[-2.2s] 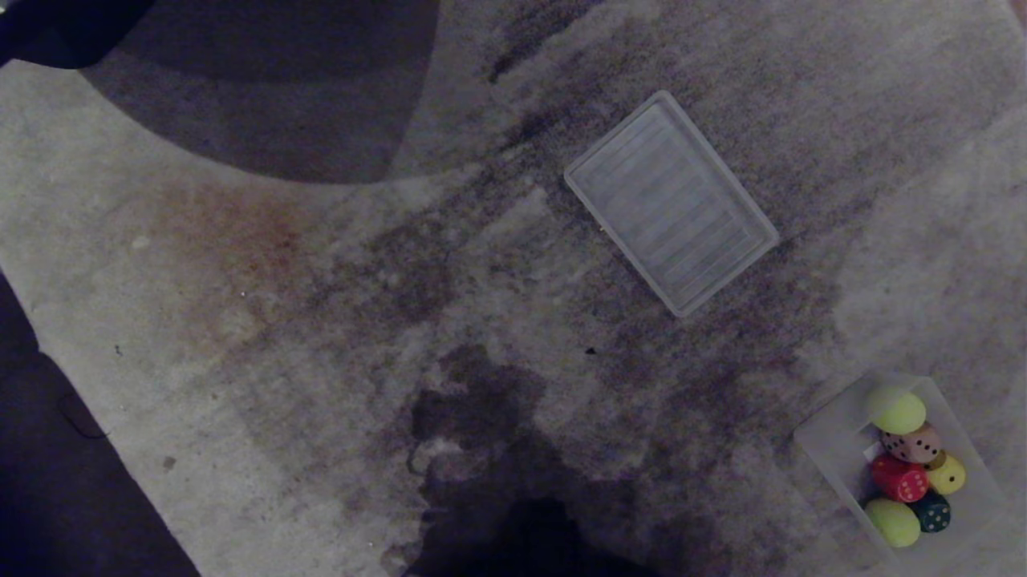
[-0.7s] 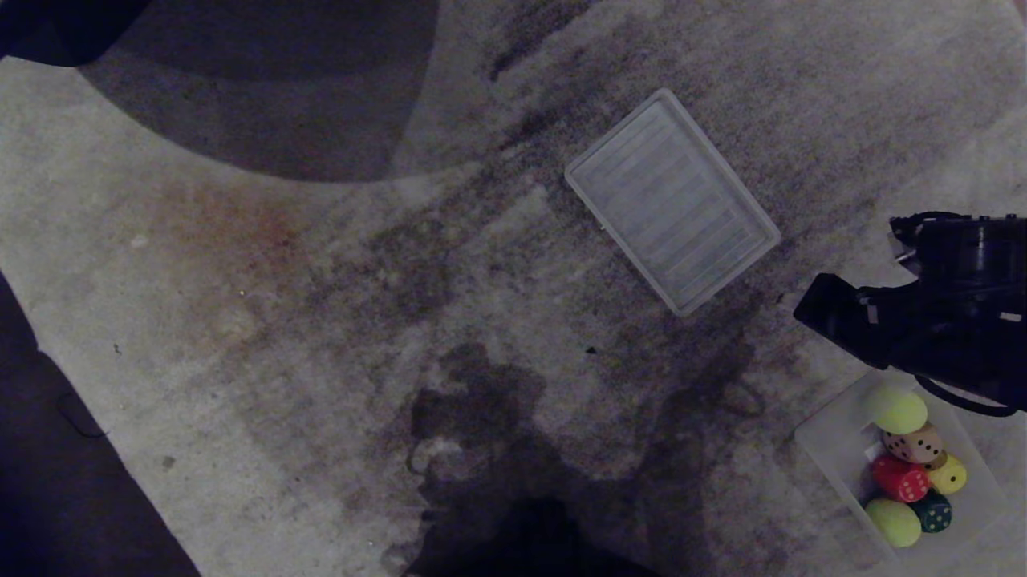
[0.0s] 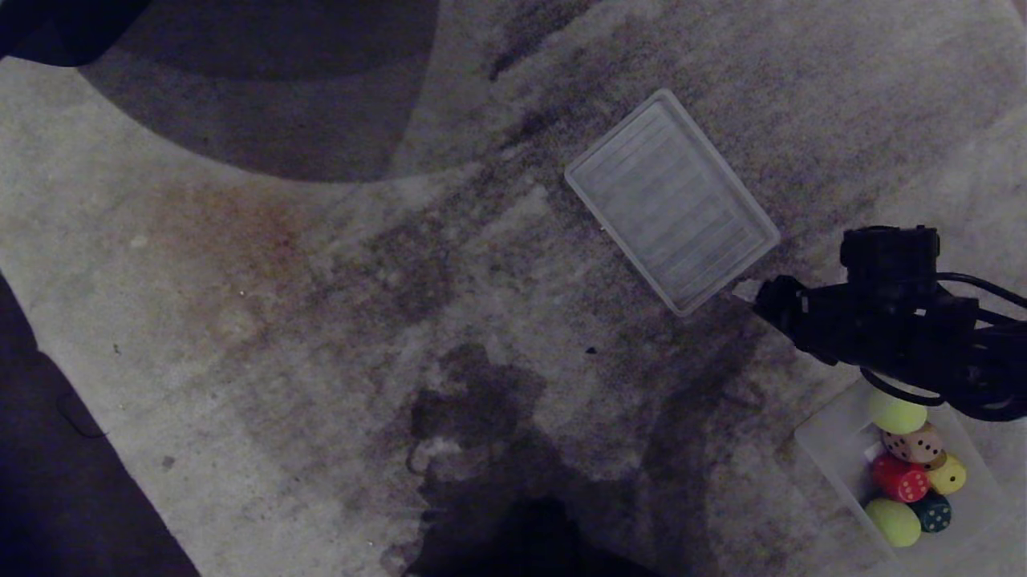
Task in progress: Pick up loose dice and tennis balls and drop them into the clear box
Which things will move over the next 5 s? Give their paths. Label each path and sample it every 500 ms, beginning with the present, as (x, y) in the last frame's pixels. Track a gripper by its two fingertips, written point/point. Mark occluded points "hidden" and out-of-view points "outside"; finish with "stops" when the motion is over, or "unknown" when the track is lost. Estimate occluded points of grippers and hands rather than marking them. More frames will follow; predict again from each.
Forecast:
translucent plastic lid: (672, 202) (672, 202) (671, 203) (675, 229) (714, 247) (812, 411) (868, 543) (882, 575) (887, 575) stops
black robot gripper: (732, 290)/(751, 305) (717, 265)/(740, 289) (716, 272)/(729, 284) (725, 289)/(733, 294) (800, 291)/(807, 296) (954, 447)/(960, 453) outside outside outside outside outside

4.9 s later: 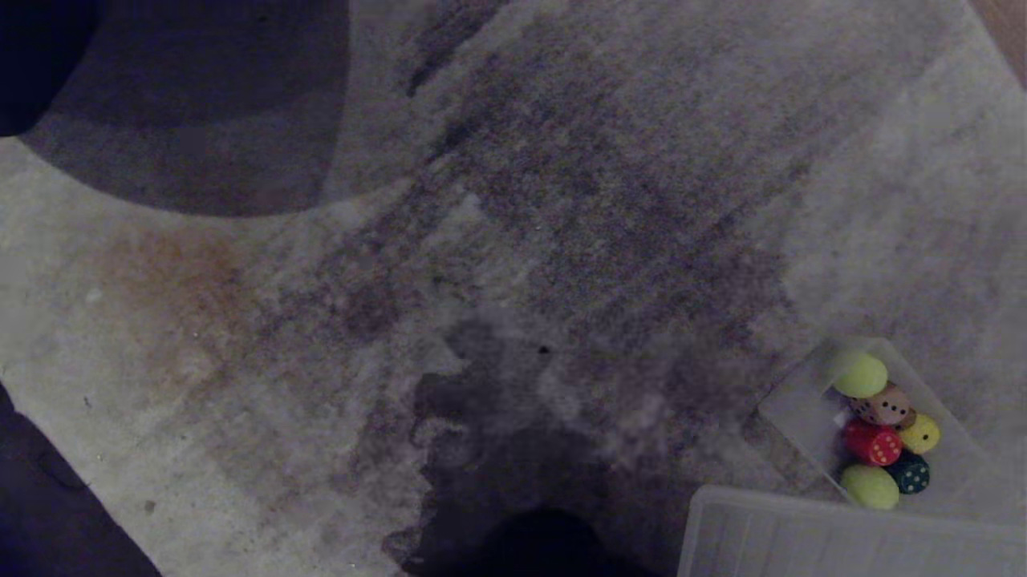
translucent plastic lid: (891, 575) (891, 575) (890, 575) (888, 575) (889, 575) (890, 575) (891, 575) (891, 575) (891, 518) (847, 394) (751, 267)

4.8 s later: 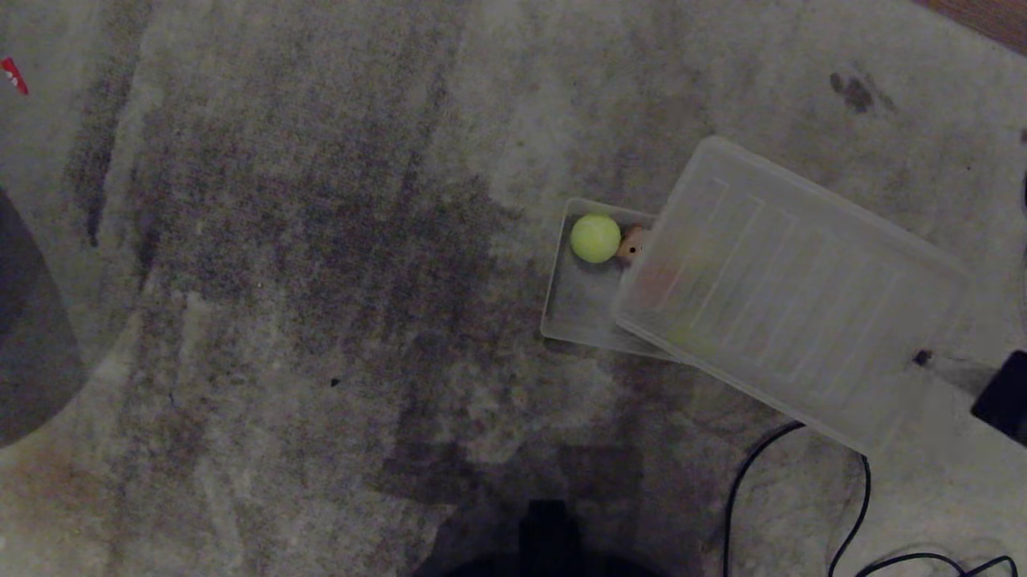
translucent plastic lid: (791, 295) (698, 247) (654, 296) (667, 341) (685, 310) (694, 271) (674, 247) (643, 277) (658, 314) (669, 327) (671, 313)
black robot gripper: (918, 356)/(923, 362) (796, 296)/(801, 302) (747, 316)/(751, 321) (755, 337)/(760, 341) (767, 313)/(772, 317) (773, 286)/(778, 291) (762, 273)/(767, 278) (739, 290)/(744, 295) (756, 314)/(760, 319) (765, 322)/(770, 327) (765, 316)/(770, 321)

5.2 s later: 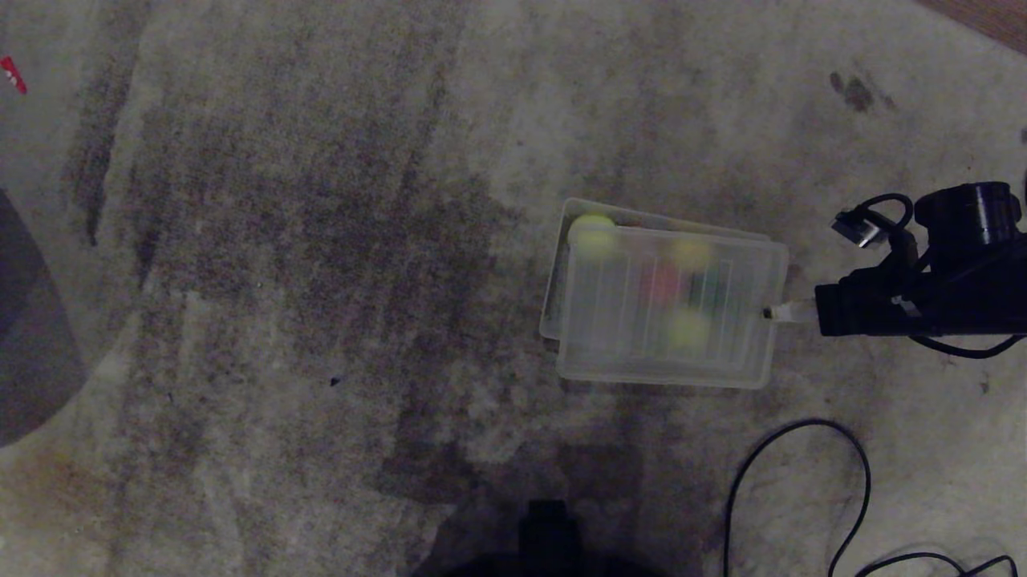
translucent plastic lid: (672, 306) (671, 288) (666, 274) (654, 274) (652, 295) (657, 307) (662, 307) (665, 300) (659, 291) stops
black robot gripper: (765, 313)/(770, 317) (764, 301)/(768, 306) (759, 292)/(764, 297) (749, 289)/(754, 294) (750, 308)/(755, 313) (755, 318)/(760, 323) (758, 316)/(763, 320) (760, 310)/(765, 315) (757, 303)/(765, 310) (764, 299)/(799, 311) (773, 323)/(802, 339)

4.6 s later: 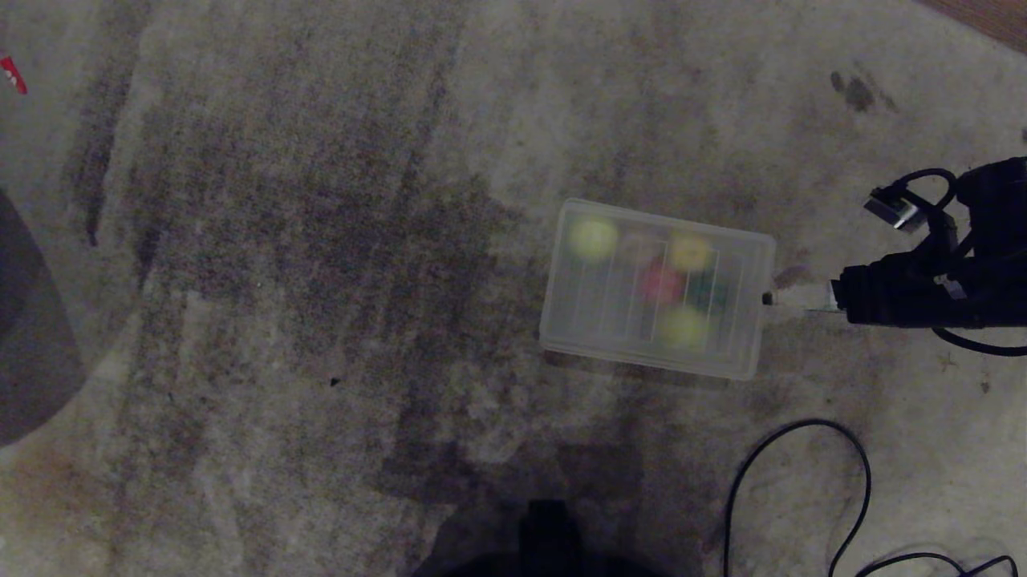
black robot gripper: (765, 298)/(807, 311) (774, 330)/(801, 346) (748, 329)/(765, 341) (718, 326)/(727, 333) (712, 312)/(718, 320) (712, 299)/(718, 308) (732, 298)/(738, 307) (809, 355)/(816, 363) (908, 465)/(916, 473) outside outside

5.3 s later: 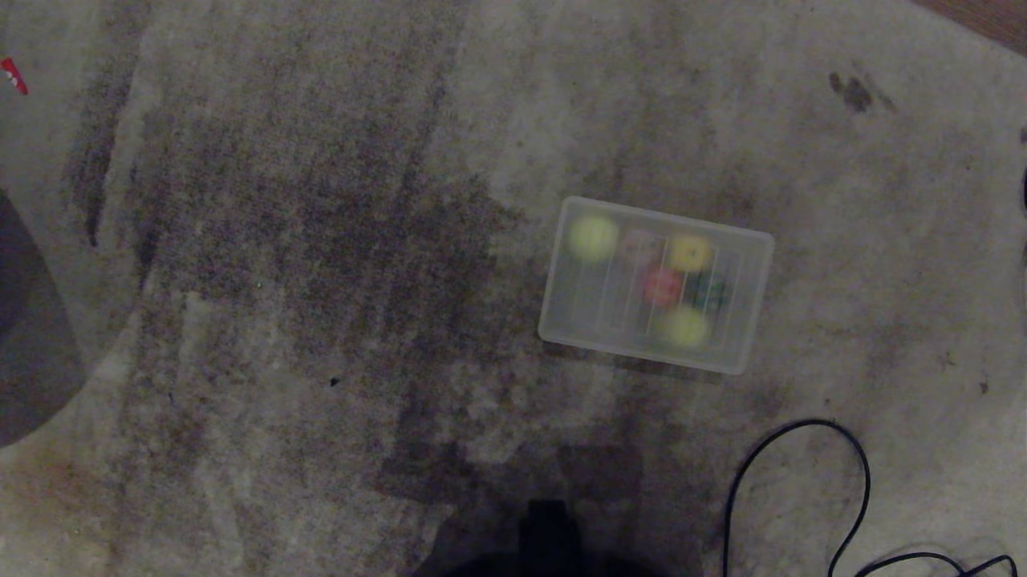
translucent plastic lid: (656, 285) (656, 285) (648, 294) (638, 311) (628, 329) (618, 347) (614, 366) (609, 385) (605, 404) (602, 424) (600, 439)

